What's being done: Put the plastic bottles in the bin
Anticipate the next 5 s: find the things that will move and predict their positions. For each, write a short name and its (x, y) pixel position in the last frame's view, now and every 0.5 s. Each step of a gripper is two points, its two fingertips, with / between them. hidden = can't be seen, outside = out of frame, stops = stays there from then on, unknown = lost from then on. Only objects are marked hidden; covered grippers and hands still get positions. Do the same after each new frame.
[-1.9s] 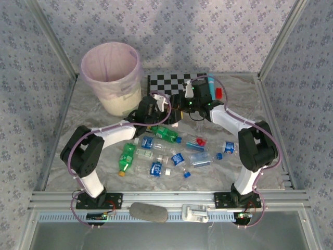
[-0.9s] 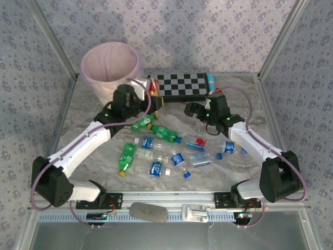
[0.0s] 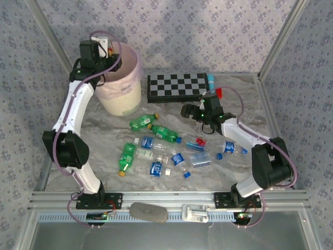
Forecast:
bottle with red and gold label: (111, 55) (113, 61) (116, 67) (118, 73) (121, 78) stops
clear bottle with blue label and blue cap: (232, 148) (232, 148) (232, 148) (232, 148) (232, 148) (231, 148) (231, 148) (229, 145) (223, 132) (203, 116) (185, 106)
robot's left gripper: (107, 58)/(118, 58) (107, 70)/(119, 70) (102, 69)/(121, 67) (133, 80)/(152, 83) (160, 109)/(176, 113) (159, 110)/(175, 113) (158, 111)/(175, 113) (157, 111)/(174, 113) (157, 110)/(173, 112) (159, 107)/(173, 108) (173, 116)/(184, 117)
robot's right gripper: (184, 111)/(199, 115) (180, 107)/(195, 111) (182, 108)/(198, 111) (202, 110)/(220, 116) (230, 125)/(245, 139) (228, 138)/(237, 155) (228, 136)/(234, 153) (229, 142)/(233, 153) (228, 137)/(231, 146) (201, 104)/(207, 109) (180, 98)/(185, 102)

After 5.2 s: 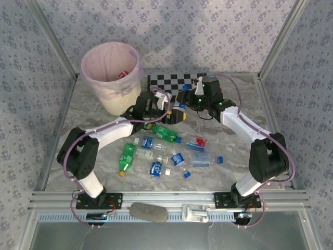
clear bottle with blue label and blue cap: (181, 104) (181, 104) (175, 102) (157, 78) (133, 61) (109, 60) (105, 59) hidden hidden (110, 77) (110, 77)
robot's left gripper: (175, 115)/(185, 116) (178, 115)/(184, 115) (175, 115)/(181, 115) (156, 87)/(165, 89) (115, 62)/(127, 64) (97, 69)/(110, 69) (97, 71)/(114, 71) (97, 67)/(118, 66) (112, 108)/(131, 107) (114, 145)/(131, 140) (116, 159)/(131, 154)
robot's right gripper: (177, 98)/(183, 101) (176, 98)/(183, 101) (187, 90)/(199, 97) (195, 100)/(207, 109) (194, 102)/(206, 110) (194, 102)/(207, 110) (195, 101)/(208, 109) (195, 103)/(208, 111) (194, 105)/(208, 112) (192, 107)/(206, 113) (189, 106)/(204, 112)

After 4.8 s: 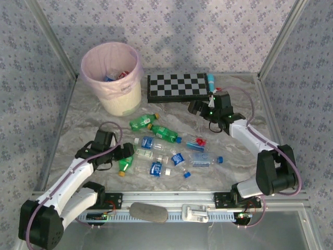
green bottle with yellow cap: (126, 158) (124, 159) (123, 159) (119, 147) (113, 114) (107, 72) (105, 54) (109, 59) hidden hidden (104, 82)
robot's left gripper: (116, 155)/(131, 150) (116, 159)/(129, 155) (117, 159)/(127, 155) (115, 154)/(125, 150) (106, 112)/(116, 110) (103, 64)/(115, 63) (95, 47)/(108, 47) (102, 61)/(113, 61) (97, 60)/(115, 59) (110, 75)/(129, 74) (122, 100)/(138, 97)
robot's right gripper: (191, 107)/(205, 113) (188, 106)/(203, 112) (189, 107)/(203, 113) (189, 107)/(203, 113) (188, 107)/(202, 112) (186, 108)/(199, 113) (185, 110)/(199, 115) (188, 112)/(202, 116) (185, 114)/(200, 117) (166, 125)/(178, 120) (163, 138)/(173, 130)

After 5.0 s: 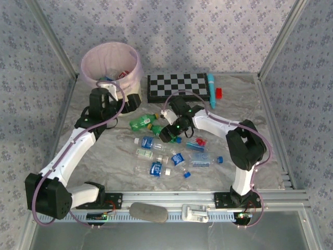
green bottle with yellow cap: (164, 133) (163, 132) (162, 131) (163, 128) (165, 117) (167, 107) (168, 105) (163, 95) (136, 63) (109, 53) (108, 69)
robot's left gripper: (122, 100)/(138, 97) (123, 105)/(138, 100) (128, 106)/(142, 101) (131, 105)/(145, 100) (143, 100)/(154, 94) (156, 105)/(166, 98) (165, 103)/(171, 99) (162, 97)/(168, 93) (136, 53)/(146, 54) (100, 48)/(113, 49) (99, 66)/(111, 67)
robot's right gripper: (163, 138)/(173, 130) (165, 137)/(174, 128) (167, 139)/(174, 132) (168, 134)/(176, 127) (170, 121)/(178, 117) (165, 118)/(172, 115) (164, 117)/(171, 114) (164, 117)/(172, 113) (168, 118)/(180, 113) (169, 117)/(182, 112) (170, 117)/(184, 113)

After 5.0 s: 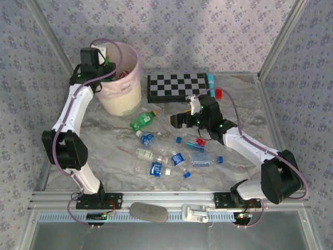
green bottle with yellow cap: (108, 69) (108, 81) hidden (107, 82) (107, 82) (107, 82) (107, 82) (107, 82) hidden (107, 82) (107, 82)
green bottle with yellow cap: (143, 120) (143, 120) (143, 120) (143, 120) (143, 120) (143, 120) (145, 121) (147, 111) (142, 73) (104, 51) (110, 64)
robot's left gripper: (99, 66)/(111, 67) (97, 65)/(115, 65) (114, 70)/(134, 72) (140, 107)/(155, 109) (141, 111)/(156, 116) (139, 118)/(151, 123) (141, 120)/(150, 123) (144, 111)/(153, 114) (137, 75)/(147, 78) (99, 55)/(110, 54) (104, 61)/(114, 61)
robot's right gripper: (170, 117)/(184, 113) (171, 117)/(185, 112) (177, 113)/(192, 111) (180, 112)/(194, 112) (181, 112)/(196, 112) (182, 113)/(196, 112) (182, 113)/(197, 112) (182, 113)/(197, 113) (183, 113)/(197, 114) stops

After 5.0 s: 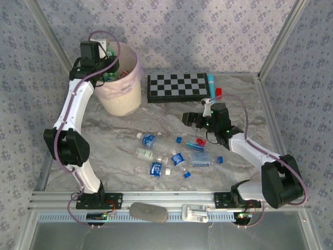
green bottle with yellow cap: (110, 64) (111, 72) hidden (109, 72) stops
square clear bottle with red flower label: (194, 142) (194, 142) (194, 142) (194, 142) (194, 142) (196, 141) (195, 135) (192, 124) (189, 114) (184, 109) (182, 108)
robot's left gripper: (104, 61)/(115, 61) (103, 68)/(120, 66) (112, 66)/(131, 64) (147, 103)/(163, 103) (147, 116)/(162, 114) (142, 117)/(158, 114) (143, 108)/(160, 106) (153, 103)/(168, 104) (165, 113)/(176, 115) (175, 121)/(185, 124) (179, 117)/(186, 118)
robot's right gripper: (184, 115)/(198, 115) (184, 115)/(198, 115) (185, 119)/(200, 119) (184, 137)/(200, 131) (187, 145)/(201, 135) (186, 143)/(198, 133) (188, 137)/(196, 132) (185, 115)/(193, 115) (184, 105)/(190, 108) (181, 98)/(187, 103) (179, 99)/(184, 104)

